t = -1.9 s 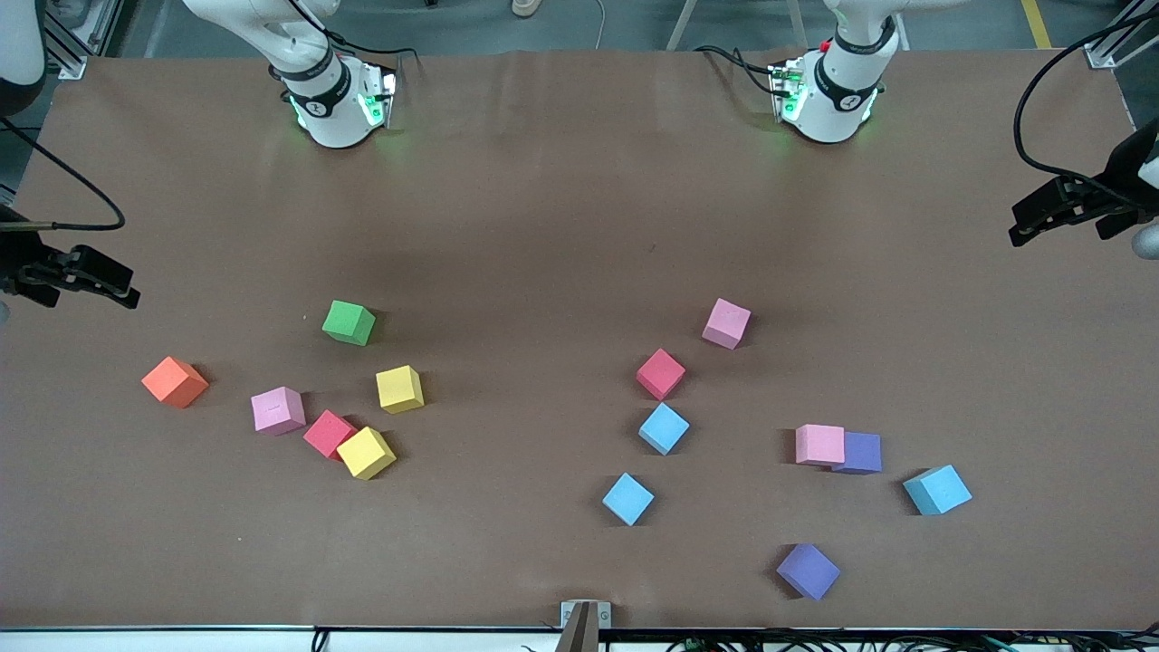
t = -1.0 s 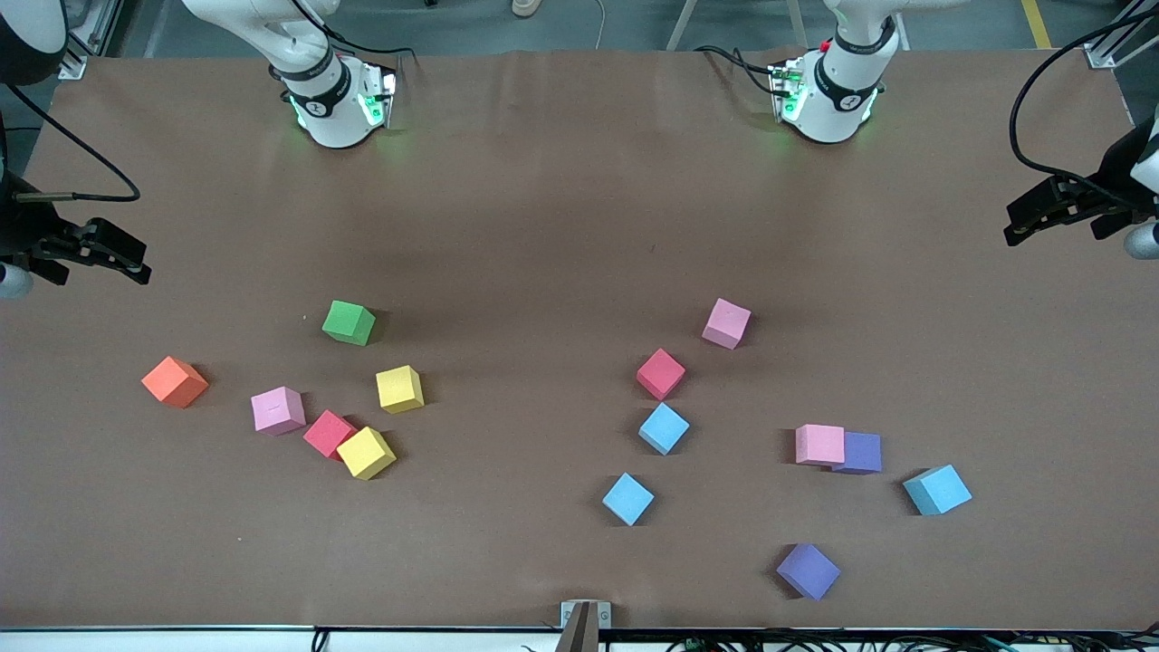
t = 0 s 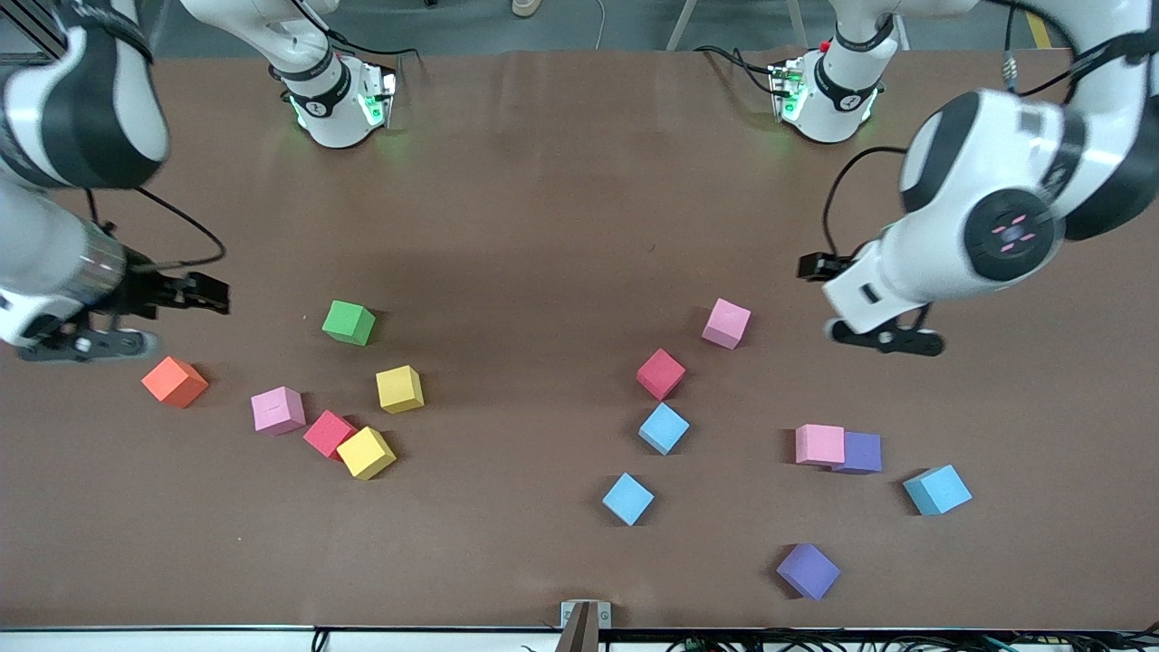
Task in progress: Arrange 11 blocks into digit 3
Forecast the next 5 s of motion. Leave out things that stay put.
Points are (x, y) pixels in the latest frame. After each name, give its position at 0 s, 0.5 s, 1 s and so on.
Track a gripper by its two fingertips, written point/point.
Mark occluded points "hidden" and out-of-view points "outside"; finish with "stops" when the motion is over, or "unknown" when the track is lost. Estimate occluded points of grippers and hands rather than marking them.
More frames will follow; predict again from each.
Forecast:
pink cube: (726, 324) (726, 324) (726, 324) (726, 323) (723, 320) (695, 309) (649, 293) (586, 263) (572, 242) (568, 229) (570, 226)
yellow cube: (398, 389) (398, 389) (398, 389) (399, 389) (400, 389) (400, 389) (400, 389) (398, 386) (374, 367) (345, 358) (334, 347)
robot's left gripper: (812, 276)/(875, 285) (745, 302)/(799, 314) (710, 322)/(759, 332) (701, 324)/(747, 333) (711, 317)/(736, 322) (706, 316)/(720, 316) (633, 278)/(647, 277) (576, 252)/(589, 251) (555, 223)/(568, 223) stops
robot's right gripper: (160, 313)/(227, 308) (261, 348)/(319, 338) (348, 388)/(399, 378) (358, 402)/(408, 392) (362, 406)/(412, 397) (366, 403)/(414, 394) (374, 395)/(416, 387) (382, 387)/(411, 388) (355, 354)/(386, 361) (329, 354)/(360, 364) (317, 344)/(345, 360)

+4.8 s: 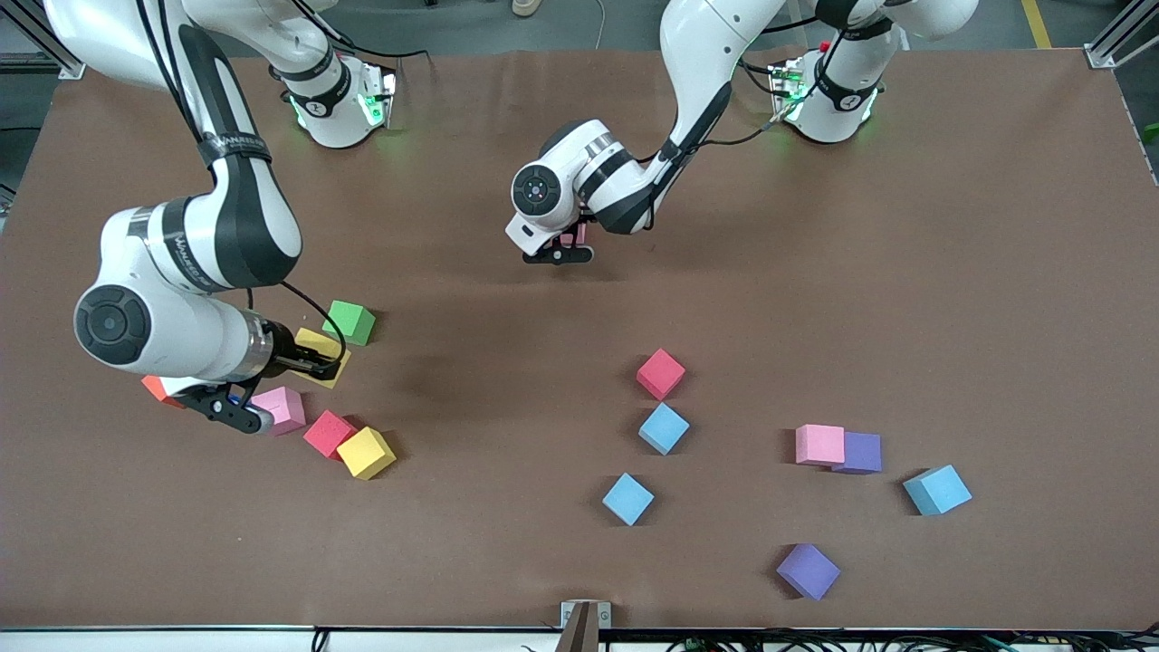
yellow cube: (322, 357) (354, 329) (387, 303) (421, 277) (454, 254) (479, 245) (501, 236) (514, 232) (523, 229) stops
red cube: (661, 373) (661, 373) (661, 373) (661, 373) (661, 373) (660, 374) (659, 375) (654, 356) (648, 321) (639, 296) (632, 286)
robot's left gripper: (561, 219)/(573, 219) (546, 219)/(586, 218) (548, 250)/(592, 244) (615, 319)/(658, 300) (647, 379)/(682, 347) (649, 394)/(677, 357) (658, 389)/(668, 369) (660, 371)/(663, 359) (649, 322)/(651, 310) (640, 297)/(639, 285) (632, 283)/(631, 271)
robot's right gripper: (304, 351)/(334, 364) (347, 320)/(370, 343) (378, 286)/(392, 313) (411, 265)/(416, 293) (454, 238)/(455, 265) (487, 224)/(487, 251) (502, 224)/(500, 249) (516, 219)/(513, 244) (523, 219)/(519, 243) (531, 211)/(528, 236) (532, 214)/(529, 238)

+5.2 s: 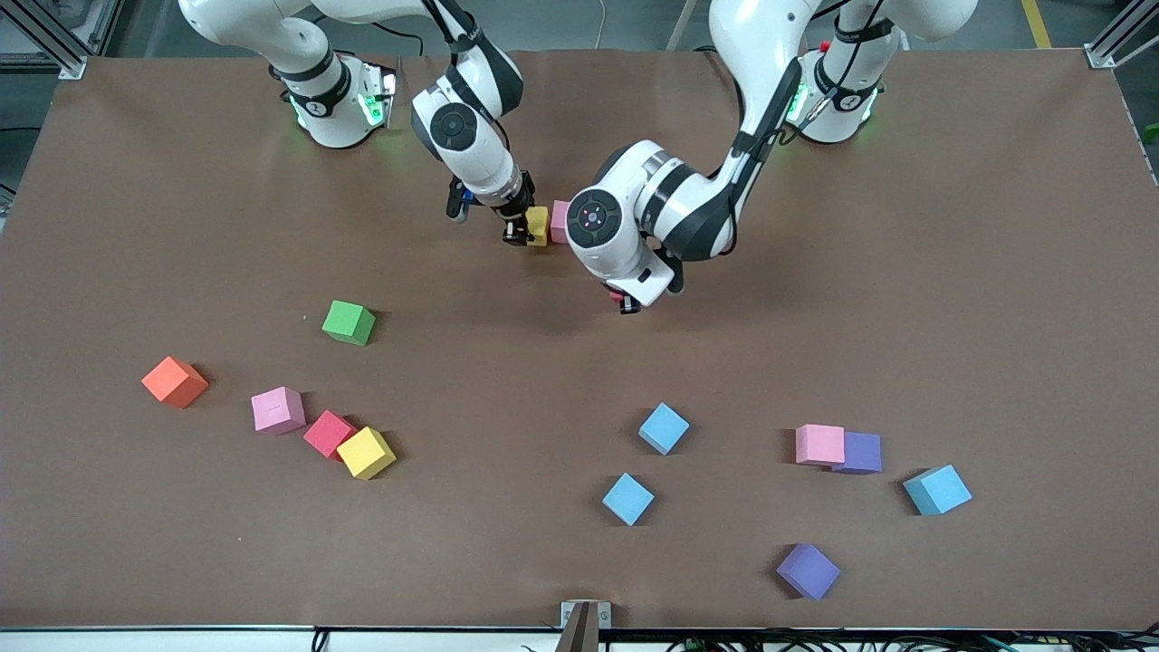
red cube: (632, 288) (663, 327) (707, 348) (726, 299) (697, 255) (649, 235) (620, 238) (612, 242) (608, 237) stops
robot's left gripper: (633, 292)/(632, 279) (670, 331)/(668, 317) (719, 353)/(715, 338) (740, 307)/(735, 292) (711, 258)/(706, 245) (663, 233)/(660, 220) (625, 245)/(623, 234) (613, 248)/(612, 237) (606, 239)/(606, 228) stops
robot's right gripper: (533, 214)/(530, 238) (537, 212)/(533, 236) (540, 209)/(536, 238) (545, 203)/(540, 244) (545, 207)/(538, 249) (526, 201)/(523, 247) (442, 245)/(452, 294) (369, 323)/(394, 368) (322, 384)/(357, 417) (302, 408)/(338, 437) (305, 415)/(340, 443)

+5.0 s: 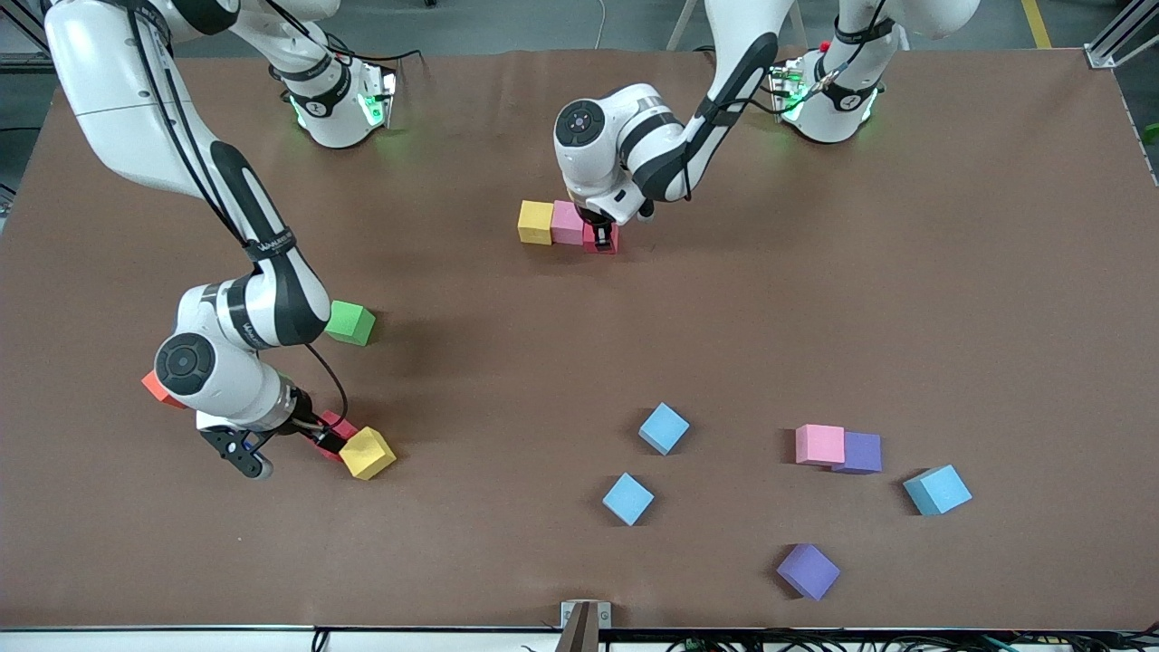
red cube: (331, 435) (331, 433) (331, 430) (330, 426) (329, 426) (327, 426) (326, 426) (356, 407) (394, 384) (420, 369) (442, 357)
robot's left gripper: (604, 239)/(603, 228) (602, 233)/(601, 222) (601, 227)/(600, 216) (601, 226)/(600, 216) (602, 225)/(601, 214) (608, 222)/(607, 211) (611, 219)/(610, 209) (607, 224)/(606, 214) (603, 222)/(602, 211) (602, 220)/(600, 209) (603, 232)/(598, 192)
robot's right gripper: (304, 414)/(340, 443) (297, 421)/(333, 447) (293, 423)/(334, 444) (290, 422)/(334, 438) (301, 408)/(341, 429) (308, 408)/(342, 426) (314, 412)/(338, 425) (329, 401)/(356, 412) (374, 374)/(403, 380) (429, 350)/(459, 353) (435, 346)/(465, 347)

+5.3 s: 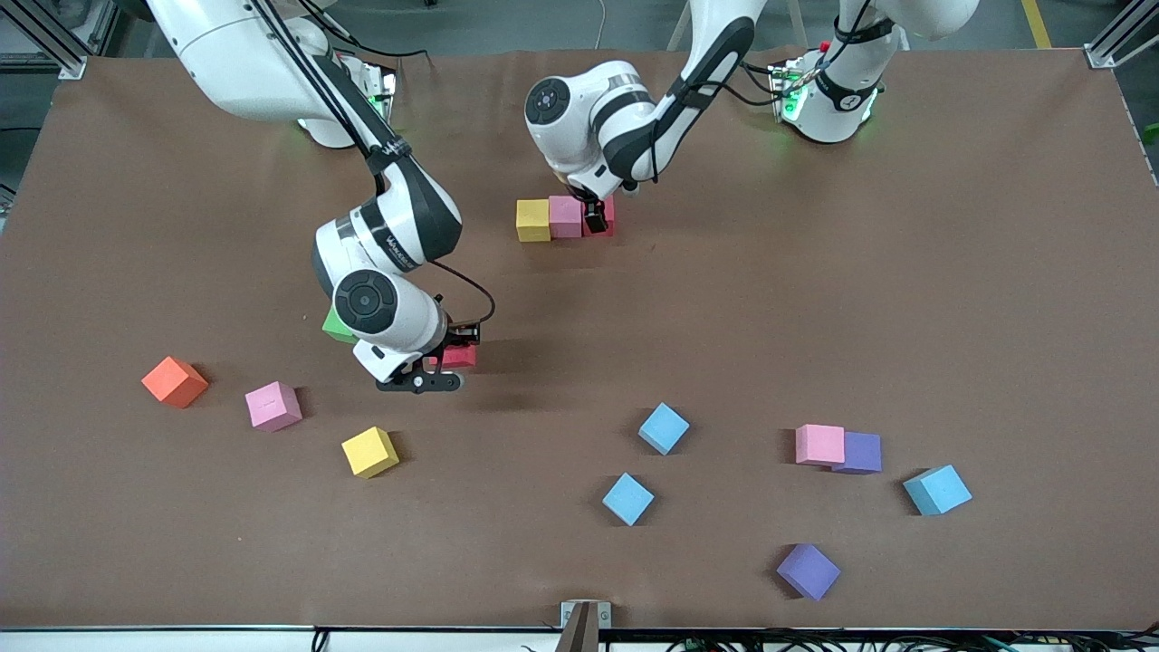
red cube: (455, 350) (470, 338) (500, 308) (526, 276) (527, 269) (532, 264) (531, 262) (532, 257) stops
robot's left gripper: (602, 226)/(598, 186) (603, 215)/(601, 174) (635, 251)/(635, 206) (719, 329)/(725, 278) (811, 389)/(831, 339) (847, 397)/(893, 362) (883, 395)/(939, 376) (865, 426)/(916, 409) (874, 450)/(924, 433) (930, 487)/(979, 467) (928, 497)/(975, 478)
robot's right gripper: (437, 341)/(467, 341) (442, 333)/(471, 332) (487, 309)/(515, 307) (511, 274)/(538, 272) (507, 269)/(534, 267) (515, 260)/(542, 258) (513, 259)/(540, 257) (517, 253)/(543, 251) stops

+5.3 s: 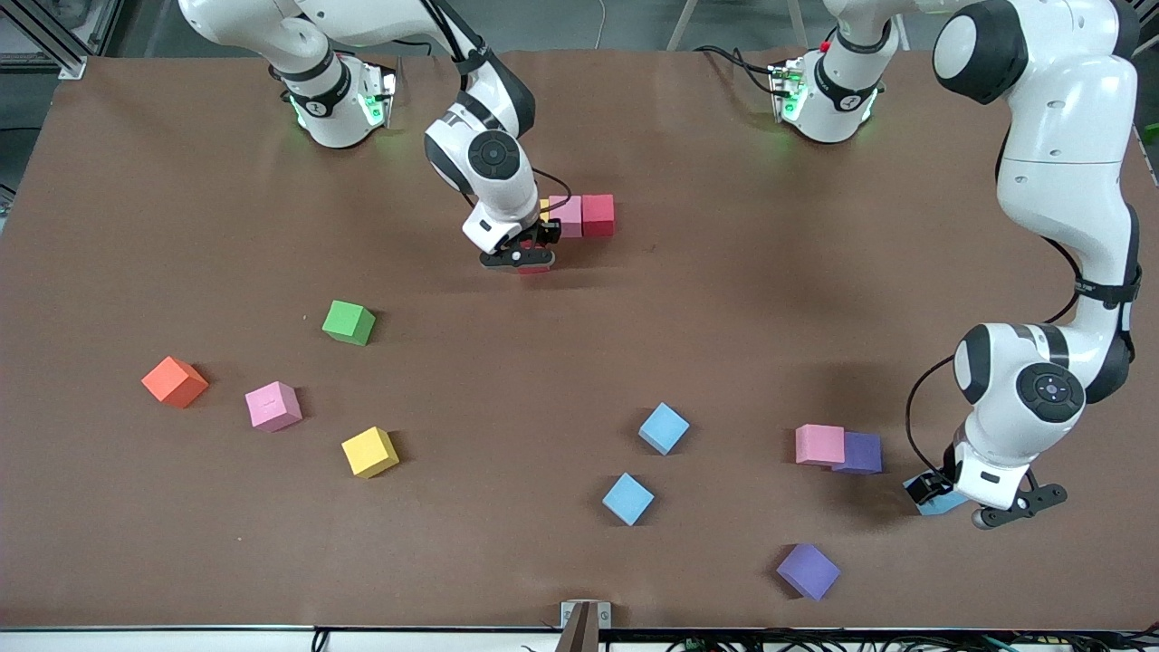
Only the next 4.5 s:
light blue cube: (936, 489) (938, 493) (942, 479) (918, 455) (868, 430) (823, 417) (798, 409) (771, 401) (748, 396) (742, 395)
robot's left gripper: (923, 501)/(967, 484) (934, 502)/(950, 496) (945, 486)/(959, 478) (923, 463)/(938, 453) (870, 443)/(881, 429) (825, 427)/(832, 411) (797, 418)/(802, 401) (775, 413)/(779, 396) (747, 403)/(750, 386) (746, 404)/(748, 386)
robot's right gripper: (516, 248)/(542, 246) (516, 248)/(542, 246) (511, 248)/(548, 245) (508, 260)/(554, 258) (397, 331)/(445, 348) (365, 360)/(410, 381) (367, 390)/(405, 419) (349, 403)/(378, 440) (339, 429)/(364, 468) (340, 438)/(364, 477)

